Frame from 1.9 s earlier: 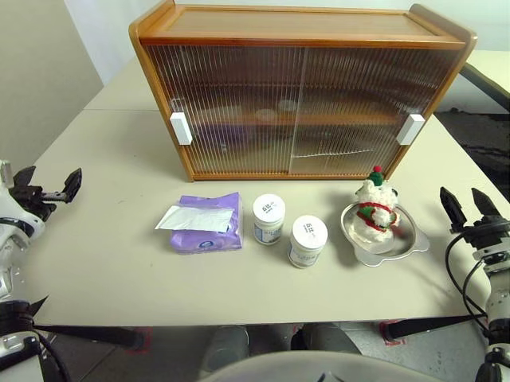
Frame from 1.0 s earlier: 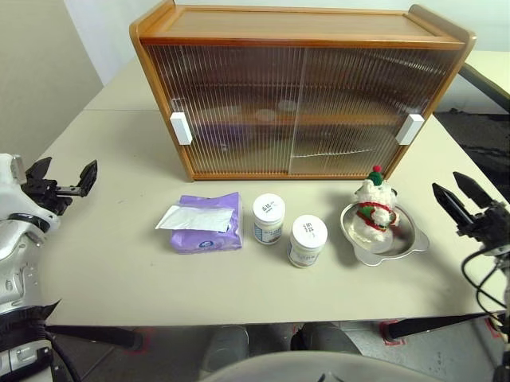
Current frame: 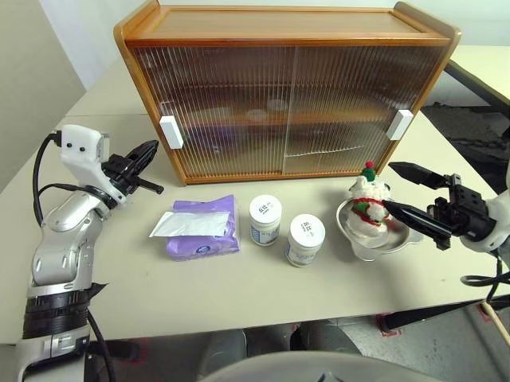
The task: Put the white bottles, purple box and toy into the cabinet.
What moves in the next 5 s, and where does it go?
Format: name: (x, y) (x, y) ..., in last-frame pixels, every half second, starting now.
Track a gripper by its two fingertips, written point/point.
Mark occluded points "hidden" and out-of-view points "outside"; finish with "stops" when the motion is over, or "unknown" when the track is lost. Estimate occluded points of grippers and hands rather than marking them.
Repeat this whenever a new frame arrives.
ribbed glass sliding door: (223, 110) (224, 110) (235, 107) (242, 107) (256, 107) (276, 107) (298, 107) (318, 106) (326, 105) stops
left gripper: (155, 140)/(158, 142) (153, 128)/(157, 131) (164, 127)/(167, 130) (182, 135)/(186, 137) (196, 129)/(199, 131) (215, 127)/(219, 130) (237, 126)/(240, 128) (255, 123)/(258, 126) (251, 120)/(255, 126) (181, 155)/(206, 178) (163, 210)/(185, 221)
right gripper: (382, 201)/(388, 164) (372, 185)/(382, 150) (359, 186)/(369, 148) (364, 187)/(371, 150) (364, 190)/(371, 153) (362, 191)/(371, 153) (361, 191)/(371, 152) (363, 196)/(373, 156) (363, 199)/(375, 159) (356, 206)/(361, 163) (348, 208)/(354, 166)

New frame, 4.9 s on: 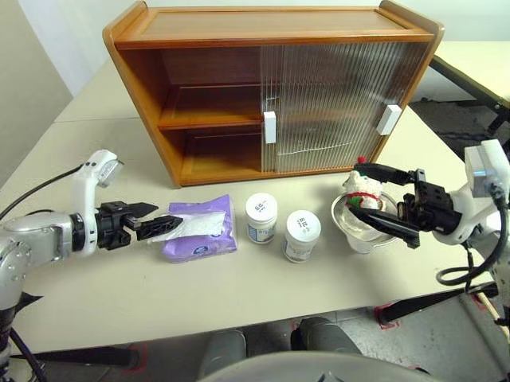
purple tissue pack: (200, 229) (197, 233) (196, 233) (200, 211) (202, 174) (202, 135) (206, 115) (206, 100) (205, 88) stops
left gripper: (158, 207)/(183, 220) (183, 224)/(191, 228) (182, 220)/(186, 223) (181, 192)/(186, 194) (183, 148)/(188, 150) (184, 101)/(190, 103) (190, 83)/(203, 83) (189, 67)/(211, 66) (192, 57)/(226, 55) (197, 101)/(211, 103) (199, 111)/(204, 113)

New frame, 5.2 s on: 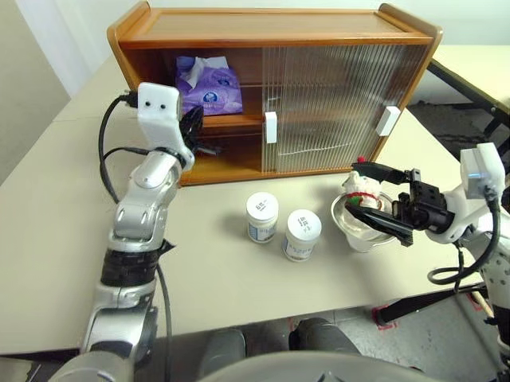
ribbed glass sliding door: (325, 106) (320, 105) (315, 106) (316, 106) (314, 106) (314, 106) (312, 106) (313, 106) stops
purple tissue pack: (208, 87) (203, 81) (196, 83) (198, 83) (196, 83) (198, 84) (195, 84) (195, 84) stops
white bottle: (262, 217) (260, 218) (255, 220) (256, 217) (254, 219) (257, 216) (254, 214) (233, 196) (207, 163) (208, 153) (216, 146)
left gripper: (198, 106)/(203, 107) (204, 86)/(209, 87) (211, 130)/(228, 146) (225, 187)/(241, 219) (244, 205)/(261, 238) (255, 212)/(268, 239) (251, 213)/(266, 238) (229, 197)/(247, 216) (200, 168)/(224, 177) (199, 159)/(225, 166) (206, 154)/(231, 159)
right gripper: (345, 205)/(351, 165) (343, 205)/(350, 165) (346, 213)/(353, 171) (351, 234)/(348, 184) (349, 233)/(348, 185) (349, 238)/(347, 189) (349, 239)/(347, 190) (348, 237)/(347, 189) (344, 232)/(345, 186) (343, 231)/(343, 185) (341, 230)/(342, 183)

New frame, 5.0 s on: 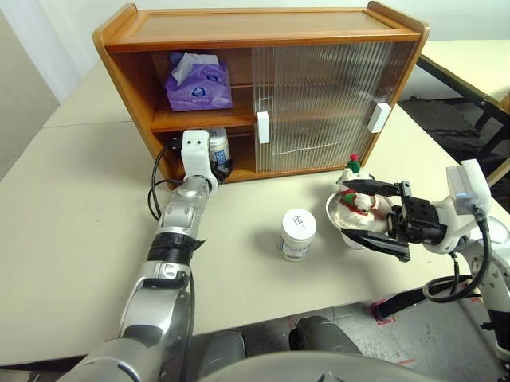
ribbed glass sliding door: (317, 105) (318, 105) (316, 105) (316, 107) (317, 106) (317, 106) (321, 106) (326, 105) (330, 106) (339, 107) (344, 107)
purple tissue pack: (199, 83) (200, 83) (198, 83) (200, 84) (201, 83) (202, 83) (207, 82) (211, 81) (216, 80) (227, 80) (232, 80)
white bottle: (216, 146) (215, 145) (217, 146) (218, 146) (219, 146) (220, 144) (226, 143) (237, 142) (247, 141) (262, 140) (270, 139)
white bottle: (297, 234) (298, 234) (297, 234) (297, 233) (297, 232) (297, 231) (299, 230) (303, 231) (307, 231) (313, 231) (317, 231)
left gripper: (206, 154)/(231, 159) (206, 153)/(230, 158) (197, 155)/(236, 162) (206, 162)/(212, 163) (200, 152)/(205, 153) (200, 143)/(205, 144) (207, 139)/(213, 140) (218, 138)/(224, 139) (229, 137)/(235, 137) (244, 135)/(250, 136) (253, 134)/(258, 135)

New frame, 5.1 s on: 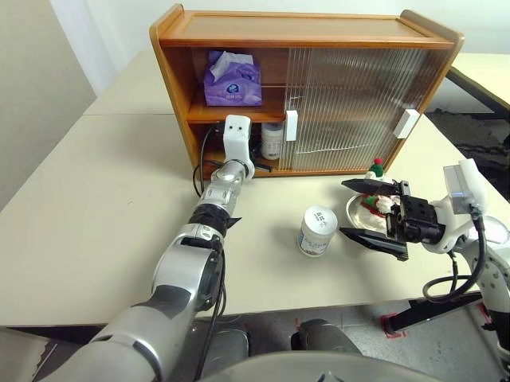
purple tissue pack: (233, 80) (230, 78) (224, 78) (227, 78) (225, 79) (223, 80) (222, 80) (218, 80) (224, 78) stops
white bottle: (317, 231) (317, 233) (316, 235) (318, 237) (318, 238) (318, 238) (318, 236) (273, 197) (233, 159) (235, 148) (237, 141)
left gripper: (254, 134)/(260, 135) (254, 137)/(265, 140) (234, 166)/(262, 181) (262, 201)/(277, 232) (288, 216)/(299, 252) (309, 229)/(319, 268) (313, 229)/(326, 263) (267, 193)/(285, 213) (224, 160)/(247, 168) (225, 150)/(249, 156) (227, 144)/(251, 149)
right gripper: (339, 228)/(341, 183) (340, 221)/(345, 178) (350, 204)/(357, 169) (358, 211)/(363, 176) (357, 215)/(363, 179) (355, 217)/(362, 181) (351, 213)/(359, 176) (350, 215)/(355, 175) (341, 220)/(343, 177) stops

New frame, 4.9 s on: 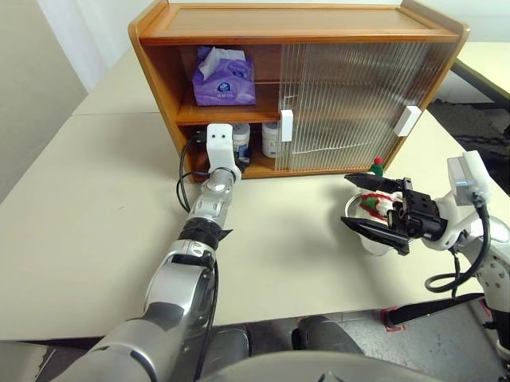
ribbed glass sliding door: (343, 104) (341, 103) (342, 103) (343, 104) (347, 106) (344, 105) (343, 105) (320, 106) (297, 106) (271, 107) (235, 106)
left gripper: (228, 144)/(251, 149) (224, 142)/(249, 147) (217, 142)/(254, 149) (227, 155)/(255, 160) (262, 179)/(266, 181) (308, 150)/(311, 152) (308, 122)/(312, 124) (285, 121)/(289, 123) (261, 120)/(265, 122) (233, 119)/(237, 120) (197, 119)/(201, 121)

